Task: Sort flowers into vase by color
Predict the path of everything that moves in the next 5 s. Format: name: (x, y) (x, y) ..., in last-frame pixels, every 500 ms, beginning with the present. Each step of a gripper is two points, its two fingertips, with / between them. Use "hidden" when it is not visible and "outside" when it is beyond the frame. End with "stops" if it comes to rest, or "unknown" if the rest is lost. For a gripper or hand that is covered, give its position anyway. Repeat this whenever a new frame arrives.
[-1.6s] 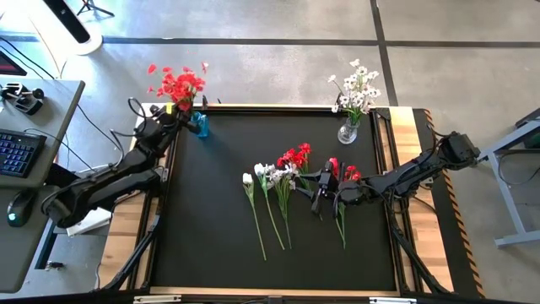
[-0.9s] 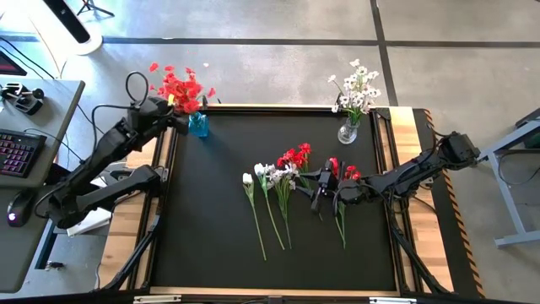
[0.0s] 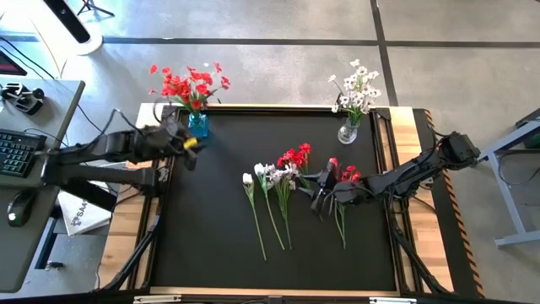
white tulip: (254, 213) (254, 213) (254, 213) (256, 211) (234, 194) (250, 169) (265, 179) (288, 174) (320, 163) (349, 149) (363, 123)
white flower bunch: (283, 194) (283, 194) (283, 194) (283, 194) (283, 194) (283, 194) (283, 194) (288, 192) (296, 187) (303, 184) (301, 185)
red flower bunch: (300, 172) (300, 172) (300, 172) (300, 172) (300, 172) (300, 172) (300, 172) (305, 171) (312, 169) (318, 168) (318, 168)
left gripper: (197, 135)/(207, 146) (220, 158)/(225, 171) (242, 181)/(243, 195) (252, 195)/(252, 198) (250, 178)/(251, 181) (256, 162)/(257, 165) (264, 179)/(264, 182) (261, 178)/(260, 186) (253, 171)/(250, 187) (246, 165)/(241, 187) (246, 165)/(241, 187)
right gripper: (300, 177)/(297, 188) (301, 177)/(298, 189) (302, 177)/(298, 189) (303, 177)/(299, 189) (303, 178)/(299, 189) (296, 185)/(295, 199) (274, 186)/(276, 198) (285, 174)/(288, 182) (320, 156)/(322, 161) (352, 137)/(353, 139) (371, 113)/(372, 116)

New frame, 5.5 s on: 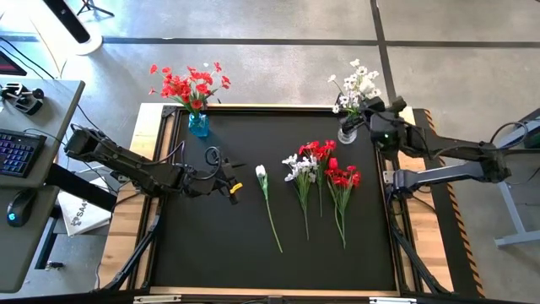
white tulip: (359, 111) (356, 110) (356, 110) (357, 114) (355, 117) stops
left gripper: (246, 164)/(241, 186) (246, 164)/(241, 186) (246, 165)/(242, 187) (246, 165)/(242, 186) (246, 164)/(241, 186) (246, 164)/(241, 186) (247, 163)/(241, 186) (246, 165)/(240, 188) (242, 176)/(235, 199) (224, 181)/(219, 204) (217, 188)/(213, 210)
right gripper: (361, 105)/(363, 107) (358, 101)/(360, 103) (359, 104)/(361, 106) (359, 110)/(360, 113) (356, 115)/(357, 117) (354, 114)/(356, 118) (352, 111)/(358, 122) (355, 116)/(358, 135) (339, 166)/(336, 182) (341, 191)/(336, 210) (340, 202)/(336, 215)

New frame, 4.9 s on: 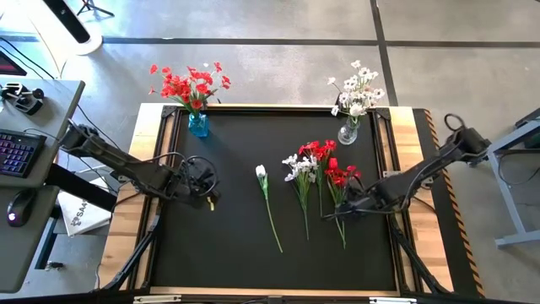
red flower bunch: (343, 197) (342, 194) (314, 198) (309, 194) (286, 190) (278, 186) (259, 169) (236, 148) (182, 108) (177, 97) (179, 93)
left gripper: (216, 187)/(212, 209) (219, 188)/(217, 210) (226, 185)/(224, 209) (254, 186)/(255, 198) (272, 184)/(272, 196) (276, 190)/(276, 195) (259, 175)/(260, 177) (237, 154)/(239, 156) (186, 121)/(188, 122) (185, 112)/(186, 114) (186, 107)/(187, 109)
right gripper: (340, 200)/(336, 216) (338, 209)/(338, 212) (326, 207)/(326, 209) (313, 203)/(313, 205) (290, 198)/(290, 201) (283, 196)/(283, 200) (288, 186)/(287, 196) (294, 175)/(293, 190) (285, 179)/(284, 193) stops

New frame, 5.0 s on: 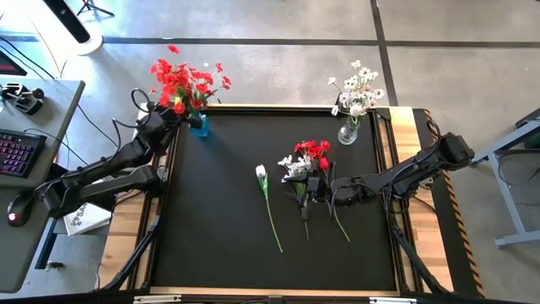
red flower bunch: (179, 93) (184, 97) (186, 101) (187, 105) (182, 108) stops
left gripper: (186, 107)/(187, 109) (190, 108)/(192, 110) (196, 110)/(197, 111) (191, 104)/(202, 118) (183, 101)/(197, 118) (172, 93)/(185, 114) (185, 112)/(198, 127) (223, 160)/(226, 171) (234, 182)/(233, 196) (235, 182)/(238, 197) (235, 182)/(238, 197)
right gripper: (285, 179)/(284, 193) (285, 179)/(284, 193) (285, 179)/(284, 193) (285, 179)/(284, 193) (285, 179)/(284, 193) (285, 179)/(284, 193) (298, 182)/(294, 194) (310, 187)/(306, 203) (315, 183)/(310, 199) (321, 165)/(318, 181) (320, 169)/(319, 176)

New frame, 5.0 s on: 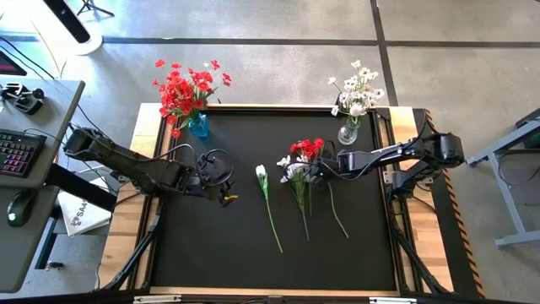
red tulip: (331, 193) (331, 196) (328, 185) (325, 175) (312, 187) (300, 199) (285, 199) (282, 198) (275, 193) (245, 169) (207, 127)
left gripper: (235, 182)/(238, 197) (235, 182)/(238, 197) (235, 181)/(238, 197) (235, 181)/(239, 197) (247, 185)/(249, 200) (258, 189)/(259, 203) (275, 188)/(275, 201) (281, 198)/(280, 203) (275, 192)/(275, 195) (253, 162)/(253, 164) (212, 122)/(213, 124)
right gripper: (320, 169)/(319, 176) (320, 172)/(319, 176) (316, 171)/(316, 174) (313, 171)/(312, 173) (302, 182)/(301, 185) (290, 194)/(290, 196) (279, 195)/(279, 197) (278, 192)/(278, 197) (279, 187)/(279, 200) (288, 180)/(286, 195) (287, 179)/(285, 192)

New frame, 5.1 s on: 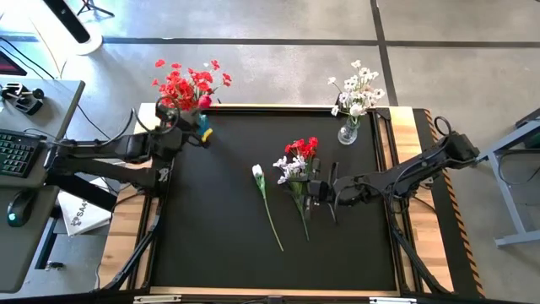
red tulip: (199, 117) (198, 106) (196, 101) (197, 100) (199, 100) stops
left gripper: (202, 114)/(204, 116) (199, 101)/(201, 102) (197, 94)/(199, 95) (198, 93)/(200, 95) (199, 93)/(201, 95) (200, 92)/(202, 95) (195, 84)/(202, 95) (190, 76)/(202, 96) stops

